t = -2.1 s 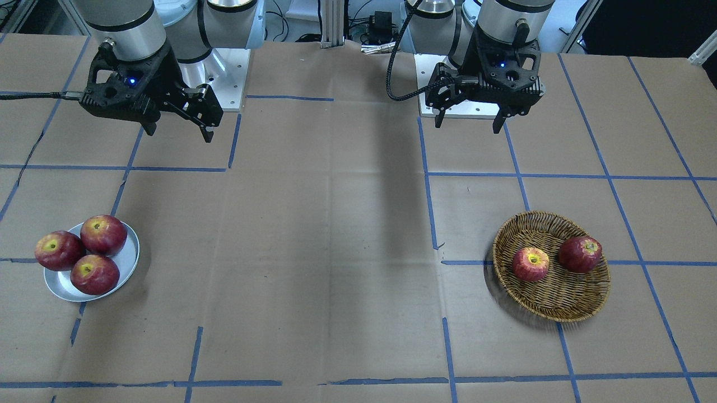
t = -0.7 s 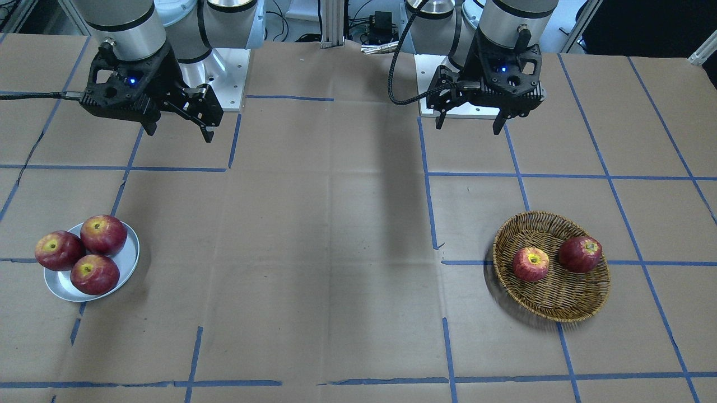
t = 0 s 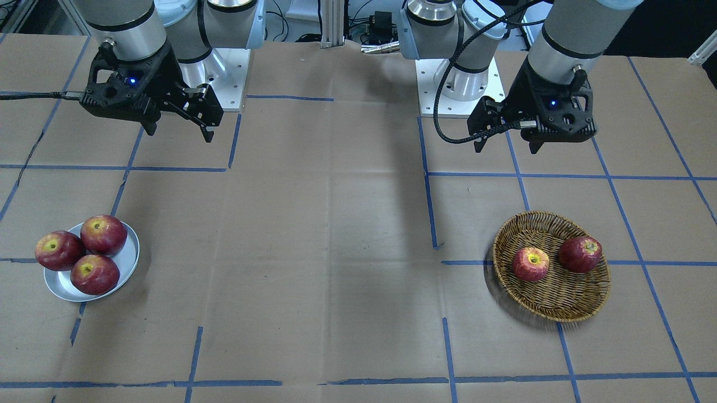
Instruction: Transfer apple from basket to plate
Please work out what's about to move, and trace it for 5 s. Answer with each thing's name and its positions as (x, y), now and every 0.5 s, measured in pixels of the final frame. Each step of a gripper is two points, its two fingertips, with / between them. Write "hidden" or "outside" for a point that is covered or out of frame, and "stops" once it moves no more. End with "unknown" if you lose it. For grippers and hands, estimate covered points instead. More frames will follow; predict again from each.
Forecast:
red-yellow apple: (531, 264) (531, 264) (531, 264) (531, 264) (531, 264) (531, 264) (531, 264) (531, 264) (500, 265) (450, 265) (393, 264)
robot's left gripper: (530, 151)/(480, 149) (548, 200)/(500, 189) (554, 238)/(510, 223) (556, 267)/(513, 250) (548, 268)/(508, 248) (549, 268)/(511, 249) (546, 272)/(509, 253) (544, 273)/(513, 258) (548, 277)/(523, 266) (488, 270)/(460, 262) (387, 269)/(361, 265)

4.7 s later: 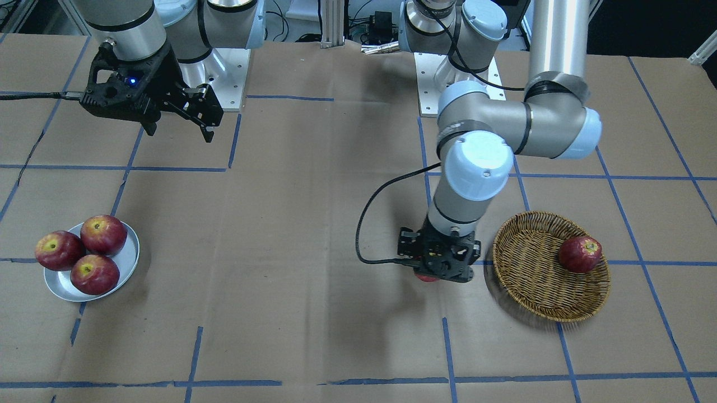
red-yellow apple: (429, 265) (366, 264) (333, 263) (327, 262) stops
robot's left gripper: (442, 268)/(415, 262) (363, 269)/(337, 265) (344, 266)/(320, 261) (338, 263)/(315, 259) (343, 263)/(306, 256) (352, 254)/(309, 246) (426, 203)/(376, 196) (474, 141)/(421, 134) (501, 132)/(447, 127) stops
robot's right gripper: (208, 138)/(156, 132) (208, 138)/(156, 132) (208, 138)/(156, 132) (209, 138)/(156, 132) (209, 138)/(156, 132) (209, 138)/(156, 132) (208, 140)/(155, 133) (223, 154)/(169, 149) (280, 188)/(229, 182) (330, 228)/(284, 223) (342, 250)/(300, 246)

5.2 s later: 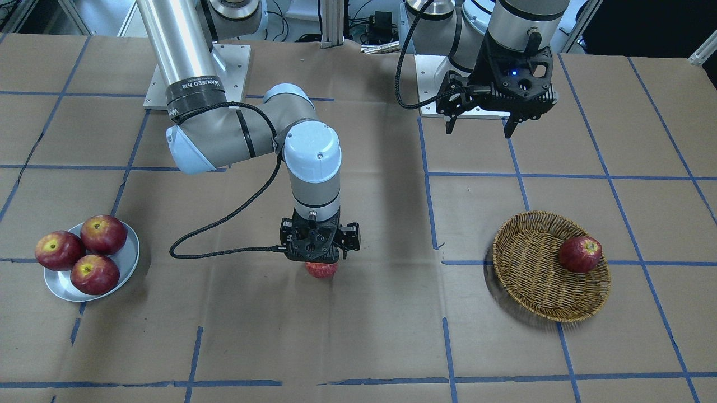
red-yellow apple: (322, 261) (322, 261) (322, 261) (320, 260) (289, 245) (211, 230) (100, 215) (49, 212) (54, 221) (57, 234) (61, 239)
robot's right gripper: (342, 253)/(300, 249) (340, 260)/(300, 257) (339, 269)/(301, 266) (332, 273)/(308, 271) (321, 261)/(294, 259) (219, 235)/(189, 235) (108, 217)/(77, 219) (58, 222)/(29, 226) (72, 227)/(45, 232) (75, 241)/(49, 246) (78, 250)/(52, 255)

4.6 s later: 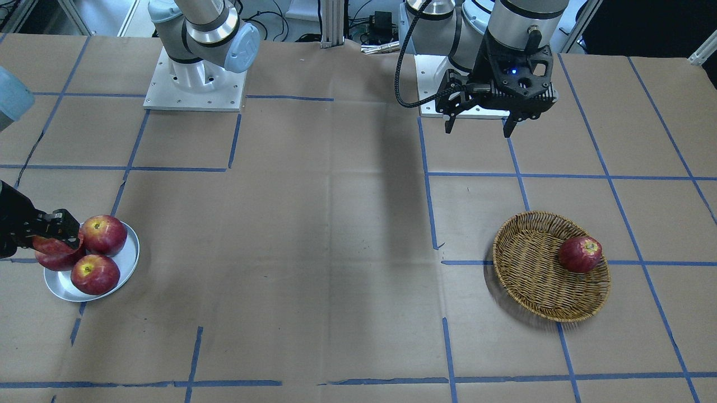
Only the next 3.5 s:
robot's right gripper: (75, 243)/(49, 248) (79, 250)/(53, 255) (86, 248)/(45, 256) (78, 239)/(25, 250) (110, 181)/(52, 189) (180, 124)/(124, 124) (198, 118)/(145, 115) (208, 129)/(151, 125)

